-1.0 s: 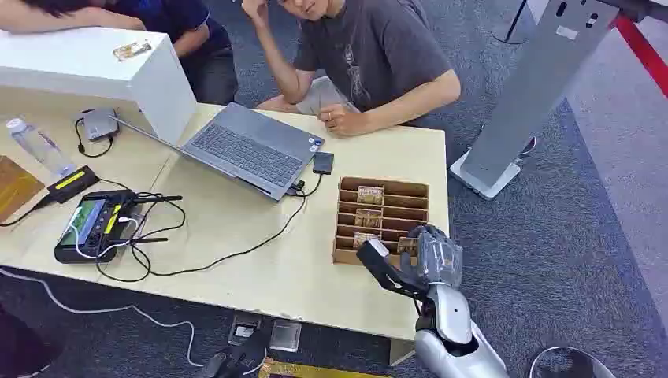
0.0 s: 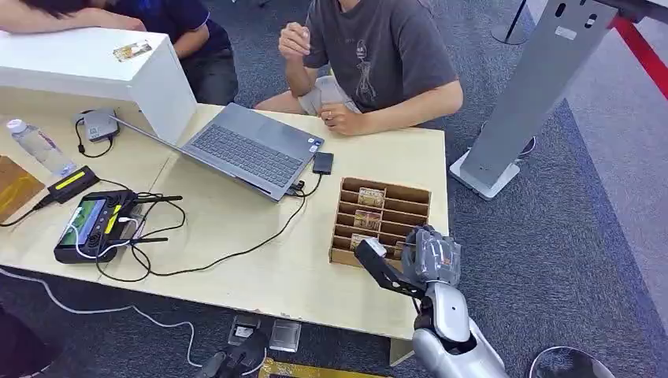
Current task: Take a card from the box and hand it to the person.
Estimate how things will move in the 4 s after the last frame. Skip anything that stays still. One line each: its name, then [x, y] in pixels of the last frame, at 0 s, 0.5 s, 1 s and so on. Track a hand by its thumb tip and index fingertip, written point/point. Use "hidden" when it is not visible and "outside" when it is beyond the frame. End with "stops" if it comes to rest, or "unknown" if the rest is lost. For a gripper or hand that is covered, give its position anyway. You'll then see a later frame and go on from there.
small gold printed card: [407, 250] [407, 250] [406, 242] [405, 228] [414, 189] [419, 150] [409, 124] [355, 98] [255, 46]
right robot hand: [406, 249]/[410, 236] [406, 249]/[410, 236] [404, 243]/[408, 233] [402, 229]/[407, 219] [411, 191]/[417, 179] [417, 153]/[422, 140] [415, 136]/[423, 116] [400, 159]/[419, 109] [394, 188]/[415, 137]
human hand (person in gray shirt) on the left: [307, 32]/[309, 46] [348, 103]/[345, 112] [359, 115]/[354, 122] [360, 116]/[355, 123] [360, 116]/[355, 123] [359, 116]/[355, 123] [356, 112]/[352, 120] [340, 90]/[340, 101] [258, 39]/[252, 51]
human hand (person in gray shirt) on the right: [327, 105]/[319, 113] [332, 102]/[325, 110] [360, 78]/[352, 86] [401, 111]/[397, 118] [421, 144]/[421, 156] [419, 144]/[411, 163] [403, 122]/[395, 128] [357, 97]/[349, 103] [333, 90]/[325, 96]

